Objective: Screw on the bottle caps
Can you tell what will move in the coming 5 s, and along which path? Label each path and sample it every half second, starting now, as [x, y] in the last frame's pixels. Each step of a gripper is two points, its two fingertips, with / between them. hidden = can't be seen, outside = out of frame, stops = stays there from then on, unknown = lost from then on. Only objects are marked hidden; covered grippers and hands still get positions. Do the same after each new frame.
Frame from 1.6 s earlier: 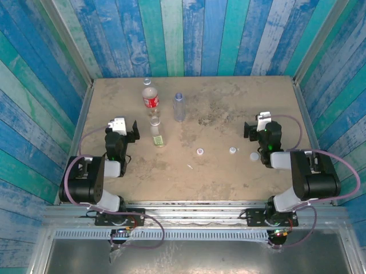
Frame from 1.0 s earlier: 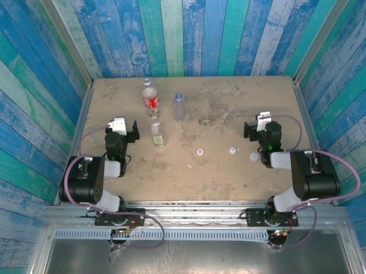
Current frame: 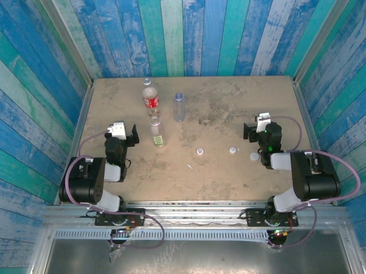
clear bottle with green label: [157, 132] [157, 132] [157, 132] [157, 132] [157, 132] [158, 133] [167, 132] [187, 140] [203, 153] [209, 151] [207, 148]
robot's left gripper: [115, 126]/[134, 125] [114, 124]/[133, 123] [118, 113]/[140, 116] [143, 118]/[162, 126] [147, 122]/[164, 128] [152, 124]/[167, 129] [161, 124]/[172, 131] [188, 128]/[195, 140] [212, 144]/[216, 159] [213, 141]/[217, 154] [209, 135]/[213, 149]
robot's right gripper: [245, 124]/[265, 121] [245, 122]/[265, 118] [225, 125]/[244, 115] [206, 136]/[222, 121] [204, 138]/[219, 123] [204, 137]/[220, 122] [211, 130]/[230, 118] [226, 129]/[247, 124] [243, 133]/[265, 134] [242, 135]/[264, 136] [242, 136]/[263, 137]

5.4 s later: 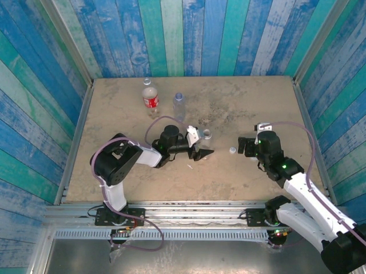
robot's right gripper: [240, 138]/[261, 139] [239, 139]/[260, 139] [238, 139]/[259, 140] [239, 139]/[260, 140] [245, 143]/[264, 146] [250, 152]/[260, 155] [250, 155]/[260, 157] [250, 154]/[259, 157] [249, 153]/[258, 156] [249, 154]/[257, 156] [242, 146]/[251, 147]

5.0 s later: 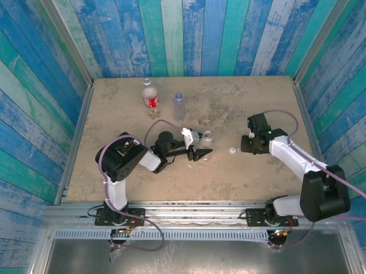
robot's right gripper: [243, 147]/[251, 148] [227, 134]/[235, 133] [209, 129]/[218, 125] [204, 134]/[212, 130] [202, 136]/[210, 132] [203, 136]/[211, 132] [203, 135]/[210, 131] [203, 135]/[211, 131] [203, 136]/[213, 132] [201, 137]/[216, 130] [208, 131]/[217, 127]

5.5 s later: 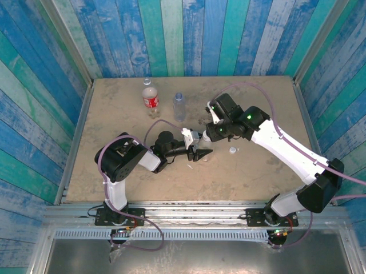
clear bottle with green label: [205, 146] [206, 146] [206, 146] [206, 146] [207, 146] [207, 146] [207, 147] [207, 150] [205, 154] stops
large white bottle cap: [208, 135] [208, 135] [208, 135] [208, 135] [209, 135] [210, 135] [209, 136] [209, 138] [209, 141] stops
robot's left gripper: [208, 138]/[212, 150] [208, 137]/[212, 150] [208, 137]/[212, 150] [208, 138]/[212, 150] [209, 138]/[212, 151] [210, 138]/[213, 151] [209, 139]/[213, 152] [209, 139]/[213, 152] [210, 146]/[211, 159] stops
robot's right gripper: [207, 133]/[215, 131] [207, 133]/[212, 131] [210, 138]/[213, 137] [211, 134]/[218, 133] [210, 133]/[213, 133] [211, 139]/[217, 138] [210, 133]/[213, 133] [210, 142]/[219, 138] [208, 149]/[212, 132] [207, 148]/[208, 134] [207, 146]/[208, 138]

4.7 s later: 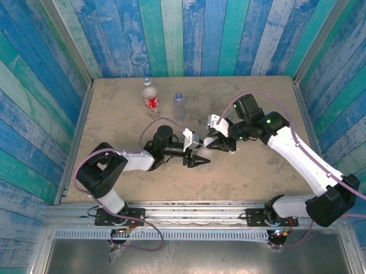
clear bottle with green label: [204, 156] [203, 154] [203, 148] [205, 144] [205, 143] [203, 145] [201, 150] [203, 147] [203, 145] [202, 145] [201, 148]
large white bottle cap: [209, 143] [209, 141] [211, 136] [214, 134] [213, 134] [211, 134] [210, 136] [211, 134] [211, 133] [210, 133] [210, 137]
robot's left gripper: [210, 147]/[210, 161] [209, 145]/[210, 158] [207, 138]/[211, 151] [210, 134]/[215, 147] [211, 131]/[216, 148] [212, 136]/[216, 155] [213, 142]/[215, 157] [213, 140]/[215, 153] [212, 137]/[216, 150] [213, 137]/[215, 150] [213, 141]/[214, 155]
robot's right gripper: [207, 147]/[208, 137] [206, 144]/[208, 136] [208, 137]/[214, 133] [212, 132]/[220, 129] [210, 135]/[216, 130] [208, 135]/[213, 128] [208, 139]/[211, 132] [208, 137]/[212, 131] [208, 134]/[215, 131] [216, 134]/[224, 120] [207, 140]/[209, 127]

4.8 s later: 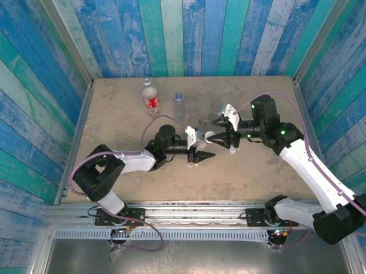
clear bottle with green label: [201, 148] [200, 149] [201, 148] [202, 145] [205, 142] [205, 147] [206, 148] [205, 138] [205, 132] stops
large white bottle cap: [210, 137] [209, 137] [209, 136] [211, 134] [213, 131] [213, 135] [212, 135] [209, 126] [207, 120] [206, 117] [208, 116]
robot's left gripper: [213, 141]/[215, 154] [213, 142]/[214, 156] [212, 140]/[214, 153] [209, 136]/[214, 149] [208, 130]/[215, 149] [214, 140]/[216, 160] [216, 149]/[216, 161] [212, 133]/[216, 145] [211, 130]/[216, 141] [209, 129]/[215, 139] [209, 126]/[218, 144]
robot's right gripper: [208, 138]/[212, 124] [206, 141]/[207, 134] [205, 139]/[208, 133] [205, 136]/[213, 133] [211, 131]/[218, 126] [213, 139]/[214, 131] [212, 144]/[211, 133] [208, 145]/[219, 130] [199, 138]/[213, 128] [198, 135]/[210, 128] [200, 134]/[211, 128]

